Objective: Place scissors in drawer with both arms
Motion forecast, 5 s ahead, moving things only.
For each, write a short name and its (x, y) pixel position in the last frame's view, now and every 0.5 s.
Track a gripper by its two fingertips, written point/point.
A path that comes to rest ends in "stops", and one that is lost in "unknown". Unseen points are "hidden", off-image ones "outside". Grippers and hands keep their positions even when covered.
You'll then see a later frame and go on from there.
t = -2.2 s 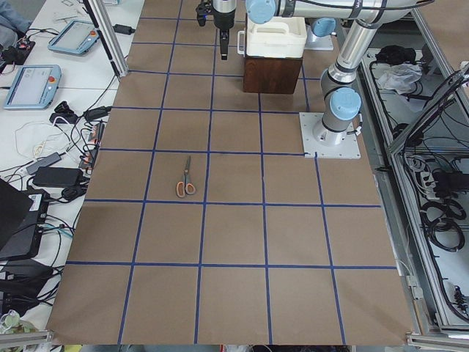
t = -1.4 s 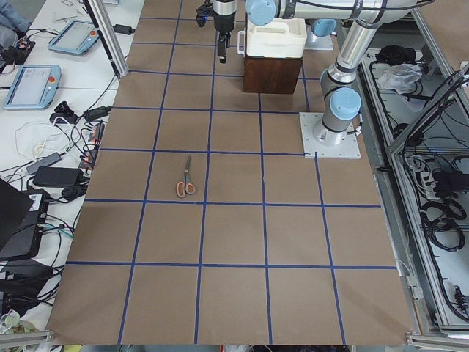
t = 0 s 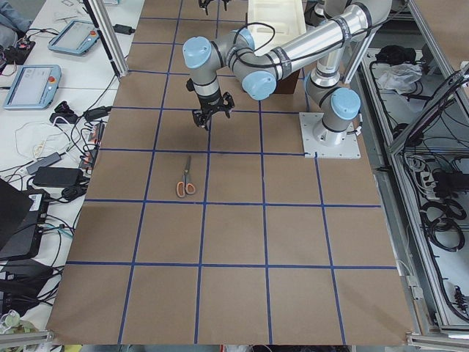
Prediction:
robot's left gripper: (205, 132)/(225, 121) (186, 156)/(208, 151) (180, 165)/(201, 162) (176, 171)/(198, 171) (175, 175)/(195, 177) (176, 177)/(196, 180) (178, 178)/(196, 180) (181, 179)/(193, 180) stops
robot's right gripper: (209, 18)/(226, 14) (213, 35)/(230, 30) (216, 42)/(233, 38) (221, 45)/(237, 40) (224, 47)/(240, 41) (226, 49)/(241, 43) (227, 51)/(242, 44) (229, 53)/(243, 46) (230, 54)/(244, 47) (228, 57)/(243, 50) (221, 57)/(236, 51)

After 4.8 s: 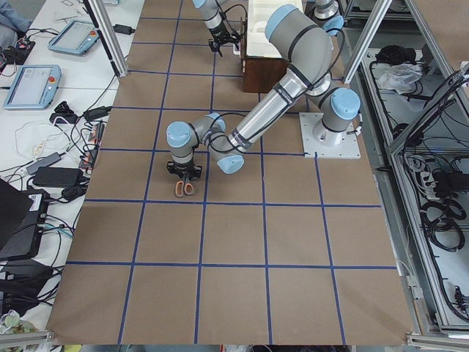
orange-handled scissors: (185, 179) (184, 171) (185, 153) (191, 115) (198, 86) (207, 74) (215, 62) (217, 60) (218, 57) stops
wooden drawer with white handle: (259, 48) (254, 48) (249, 48) (246, 48) (242, 48) (238, 48) (234, 48) (231, 48) (228, 48) stops
robot's left gripper: (183, 177)/(191, 178) (182, 177)/(191, 178) (182, 158)/(191, 160) (187, 118)/(196, 120) (196, 87)/(205, 89) (209, 69)/(218, 70) (213, 66)/(222, 67) (215, 61)/(224, 62) stops
robot's right gripper: (225, 57)/(239, 51) (217, 57)/(233, 51) (210, 54)/(226, 50) (208, 53)/(224, 48) (205, 53)/(221, 48) (201, 54)/(218, 49) (197, 53)/(213, 48) (194, 53)/(211, 49) (191, 52)/(207, 48) stops

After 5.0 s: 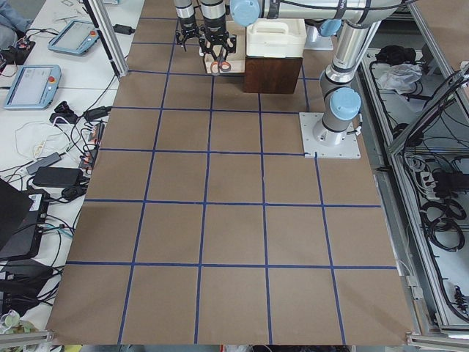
orange-handled scissors: (220, 56) (220, 55) (220, 51) (219, 43) (219, 38) (220, 38) (222, 40) (224, 43) (226, 45) (228, 49) (229, 53)
robot's left gripper: (217, 62)/(225, 62) (216, 62)/(225, 62) (220, 51)/(228, 51) (216, 45)/(224, 45) (215, 43)/(222, 44) (216, 43)/(223, 43) (220, 45)/(228, 45) (222, 47)/(229, 47) (224, 50)/(231, 50) (226, 52)/(233, 52) (225, 52)/(235, 52)
robot's right gripper: (188, 52)/(204, 49) (189, 43)/(205, 39) (191, 22)/(206, 15) outside outside outside outside stops

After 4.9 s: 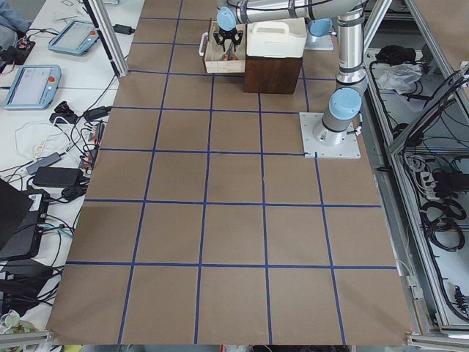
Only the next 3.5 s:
robot's left gripper: (226, 52)/(234, 52) (219, 44)/(236, 45) (212, 38)/(231, 38) (203, 41)/(222, 37) (210, 46)/(221, 35) (224, 48)/(228, 36) (228, 49)/(230, 34) (231, 50)/(233, 35)

